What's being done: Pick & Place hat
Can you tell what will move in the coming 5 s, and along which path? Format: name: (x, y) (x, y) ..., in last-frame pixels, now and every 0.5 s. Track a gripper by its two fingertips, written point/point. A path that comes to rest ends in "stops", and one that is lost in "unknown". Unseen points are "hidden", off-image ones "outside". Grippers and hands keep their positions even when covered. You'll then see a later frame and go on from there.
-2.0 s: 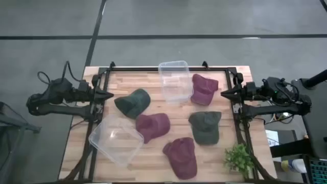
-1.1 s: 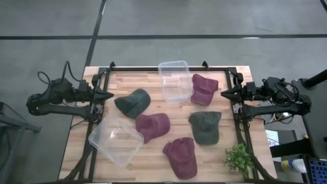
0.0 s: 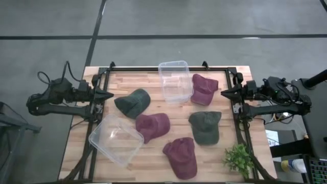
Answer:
robot's left gripper: (114, 96)/(114, 96) (122, 100)/(122, 100) (112, 99)/(112, 99) stops
robot's right gripper: (220, 94)/(220, 93) (207, 99)/(207, 99) (207, 108)/(207, 107) (207, 109)/(208, 107) (208, 110)/(210, 104) (203, 110)/(206, 104) (201, 106)/(205, 101) (199, 107)/(203, 102) (200, 105)/(204, 100) (199, 108)/(202, 102) (197, 111)/(199, 105)

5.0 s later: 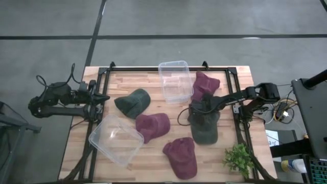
robot's right gripper: (197, 111)/(199, 105) (194, 109)/(196, 103) (194, 109)/(196, 103) (195, 106)/(197, 100) (195, 104)/(198, 98) (196, 103)/(198, 97) (197, 103)/(199, 97) (194, 101)/(196, 96) (198, 98)/(200, 93) (201, 96)/(203, 91) (204, 92)/(204, 91)

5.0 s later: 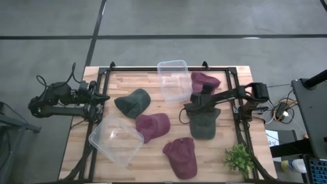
maroon baseball cap: (204, 84) (205, 82) (194, 63) (186, 65) (180, 72) (173, 79) (175, 82) stops
robot's right gripper: (204, 92)/(204, 91) (213, 83)/(213, 83) (204, 67)/(204, 66) (180, 74)/(180, 74) (176, 78)/(176, 78) (177, 79)/(177, 79) (181, 82)/(181, 82) (180, 81)/(180, 80) (179, 82)/(179, 82) (179, 84)/(179, 81) (179, 84)/(178, 79)

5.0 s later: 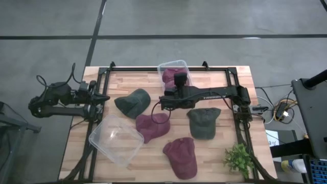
maroon baseball cap: (181, 157) (181, 157) (181, 157) (181, 157) (181, 157) (181, 157) (181, 157) (181, 157) (181, 157) (181, 151) (181, 149)
robot's right gripper: (179, 84)/(178, 79) (180, 87)/(180, 81) (181, 90)/(181, 84) (187, 118)/(187, 111) (196, 159)/(197, 152) outside/(197, 178) outside/(195, 182) (195, 183)/(192, 177) (193, 181)/(191, 175) (191, 173)/(190, 167) (193, 175)/(191, 168)

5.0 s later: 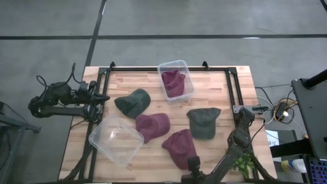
maroon baseball cap: (181, 149) (181, 149) (180, 146) (180, 145) (180, 144) (179, 144) (180, 144) (179, 143) (177, 141) (176, 139) (175, 135)
robot's right gripper: (193, 175)/(191, 168) (192, 174)/(191, 168) (193, 169)/(192, 163) (193, 167)/(191, 162) (190, 166)/(188, 160) (189, 161)/(188, 156) (190, 164)/(188, 159) (189, 164)/(187, 159) (186, 159)/(184, 155) (184, 157)/(183, 152) (184, 153)/(182, 149)

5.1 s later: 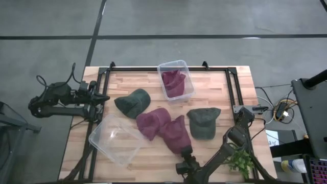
maroon baseball cap: (175, 134) (173, 135) (169, 144) (165, 129) (176, 74) (173, 60) (174, 71) (177, 73) (178, 73) (178, 75) (178, 76)
robot's right gripper: (183, 152)/(182, 148) (181, 150)/(181, 150) (179, 153)/(179, 153) (183, 140)/(183, 140) (194, 89)/(194, 89) (184, 74)/(184, 74) (180, 82)/(180, 82) (182, 82)/(182, 82) (179, 83)/(179, 83) (178, 86)/(178, 86) (176, 89)/(176, 89)

